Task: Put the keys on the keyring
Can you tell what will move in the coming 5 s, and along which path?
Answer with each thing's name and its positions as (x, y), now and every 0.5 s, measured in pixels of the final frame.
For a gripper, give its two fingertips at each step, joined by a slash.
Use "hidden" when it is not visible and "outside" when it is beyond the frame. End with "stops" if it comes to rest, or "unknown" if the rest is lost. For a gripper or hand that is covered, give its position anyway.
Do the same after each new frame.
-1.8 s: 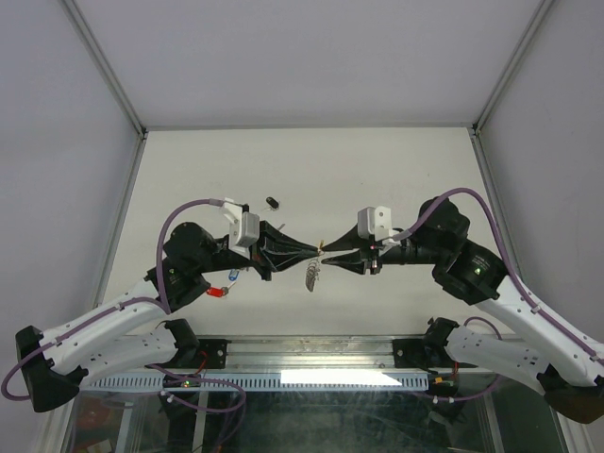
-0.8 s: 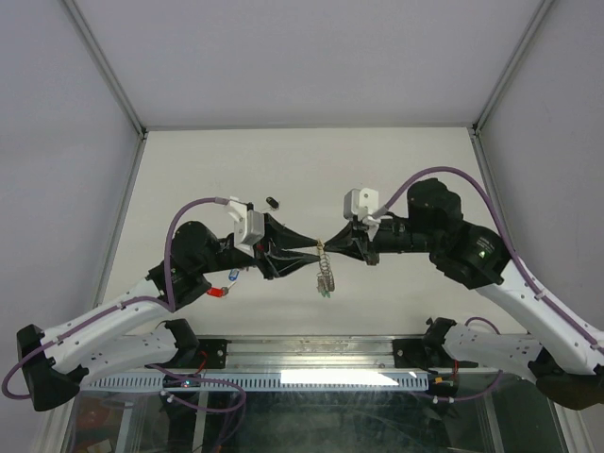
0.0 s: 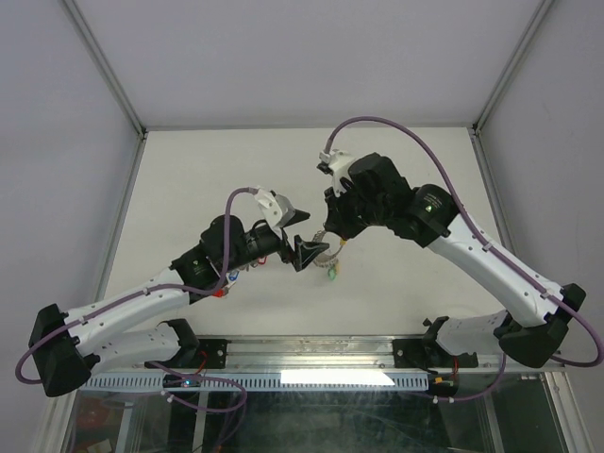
robot's left gripper: (311, 215)/(329, 243) (321, 229)/(328, 243) (324, 235)/(326, 238) (323, 233)/(325, 236) (320, 235)/(323, 239) (320, 229)/(328, 244) (327, 230)/(334, 244) (334, 241)/(334, 242) (332, 242)/(333, 245) (333, 244)/(333, 246) (331, 238)/(332, 239)
robot's right gripper: (327, 226)/(327, 226) (325, 225)/(325, 225) (326, 228)/(326, 228) (328, 229)/(328, 229) (327, 233)/(327, 233) (332, 233)/(332, 233) (330, 236)/(330, 236) (335, 236)/(335, 236) (334, 240)/(334, 240) (329, 238)/(335, 236) (338, 225)/(351, 218)

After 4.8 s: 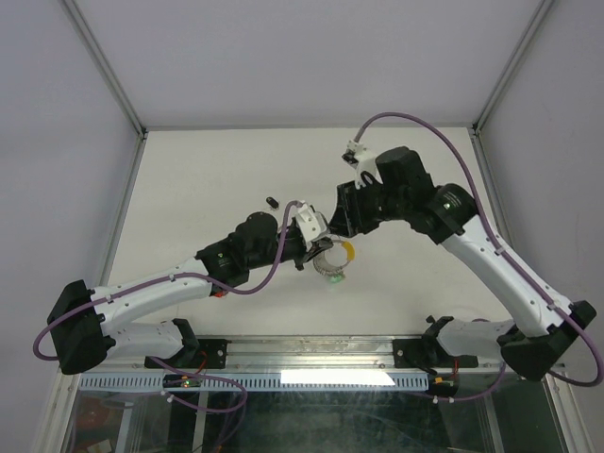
large keyring with yellow sleeve and keys: (334, 259) (332, 243) (324, 223) (322, 214) (322, 213) (321, 212) (321, 213) (321, 215) (321, 216) (322, 218) (326, 222)
robot's left gripper: (332, 242)/(333, 244) (327, 226)/(328, 227) (315, 207)/(316, 208) (313, 200)/(314, 201) (312, 200)/(314, 200) (311, 199)/(313, 200) (312, 202)/(313, 202) (312, 202)/(313, 202) (311, 202)/(313, 203) (312, 204)/(313, 204) (316, 207)/(317, 207)
robot's right gripper: (329, 229)/(339, 223) (340, 214)/(354, 210) (328, 202)/(339, 201) (316, 198)/(321, 201) (315, 196)/(318, 200) (313, 197)/(315, 200) (314, 195)/(317, 198) (313, 197)/(314, 198) (314, 197)/(314, 197) (315, 197)/(315, 197) (322, 198)/(322, 198)

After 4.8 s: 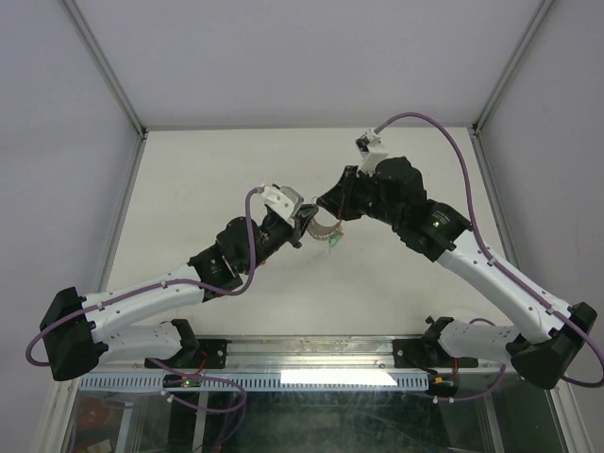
large keyring with yellow sleeve and keys: (325, 221) (327, 225) (318, 234) (319, 232) (320, 229) stops
robot's left gripper: (315, 206)/(316, 207) (318, 209)/(319, 210) (313, 219)/(314, 220) (312, 218)/(313, 219) (312, 212)/(313, 213) stops
robot's right gripper: (319, 199)/(319, 199) (320, 199)/(320, 199) (326, 194)/(326, 194) (334, 197)/(346, 192) (322, 199)/(330, 200) (315, 203)/(323, 205) (314, 206)/(319, 207) stops

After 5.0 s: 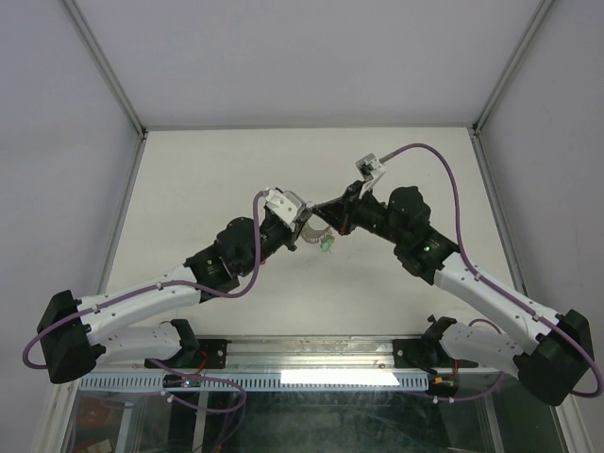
robot's left gripper: (310, 210)/(311, 211) (310, 210)/(311, 211) (308, 211)/(309, 212) (308, 211)/(309, 212) (308, 211)/(309, 212) (308, 211)/(309, 212) (308, 211)/(309, 212) (307, 212)/(308, 213) (306, 215)/(307, 216) (306, 213)/(309, 216) (314, 217)/(324, 231)
robot's right gripper: (314, 207)/(314, 207) (313, 210)/(313, 210) (317, 217)/(324, 208) (316, 197)/(328, 192) (308, 202)/(316, 200) (306, 204)/(311, 203) (306, 205)/(309, 205) (305, 207)/(307, 207) (306, 209)/(306, 209) (306, 207)/(306, 207) (312, 204)/(312, 204)

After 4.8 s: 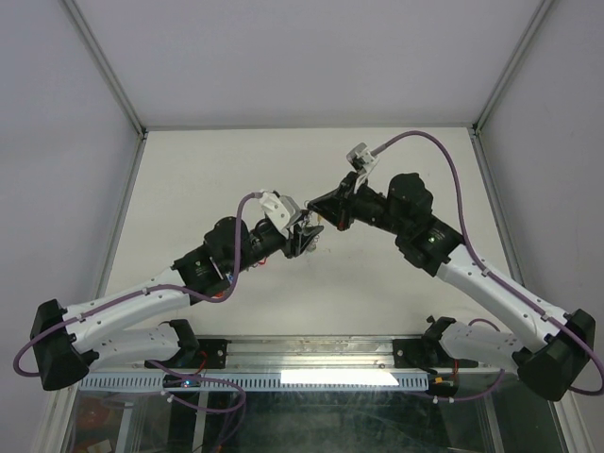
large keyring with yellow sleeve and keys: (311, 228) (322, 236) (320, 255) (320, 258) (324, 262) (330, 265) (332, 267) stops
robot's left gripper: (313, 213)/(323, 225) (306, 219)/(315, 236) (298, 224)/(308, 249) (292, 230)/(301, 260) (284, 216)/(301, 240) (271, 212)/(291, 223) (277, 197)/(297, 206) (275, 201)/(289, 210) (276, 199)/(285, 206) (276, 202)/(282, 206) (278, 205)/(279, 206)
robot's right gripper: (308, 203)/(308, 203) (323, 214)/(323, 214) (320, 233)/(320, 233) (318, 247)/(318, 247) (323, 247)/(323, 247) (332, 251)/(332, 251) (335, 251)/(335, 251) (335, 254)/(335, 254) (333, 255)/(333, 255) stops

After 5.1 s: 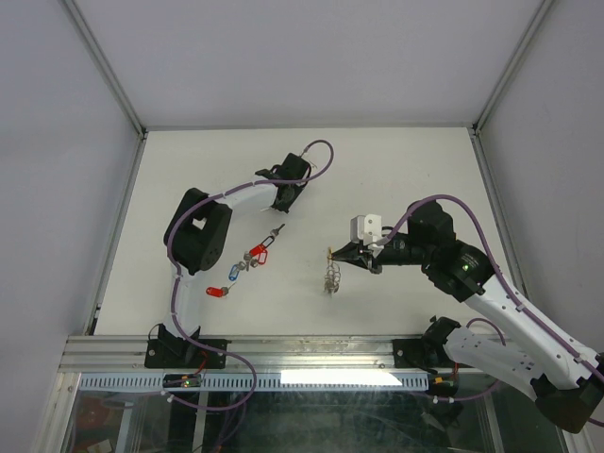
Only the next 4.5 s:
large keyring with yellow sleeve and keys: (331, 271) (327, 265) (331, 243) (327, 249) (321, 257) (324, 253) (322, 256) (322, 250) stops
key with black head: (272, 204) (281, 200) (286, 194) (299, 203) (309, 217) (313, 221) (314, 222) stops
robot's left gripper: (278, 205)/(278, 205) (280, 199)/(281, 200) (289, 186)/(290, 187) (299, 194)/(299, 195) (313, 210)/(313, 212) (314, 215)/(314, 217) (315, 215)/(315, 217) (315, 219)/(315, 220) stops
robot's right gripper: (331, 256)/(331, 256) (329, 247)/(329, 247) (334, 222)/(334, 222) (331, 228)/(331, 228) (325, 232)/(325, 232) (324, 237)/(324, 237) (323, 237)/(323, 237) (321, 228)/(321, 228) (321, 224)/(321, 224) (320, 222)/(320, 222)

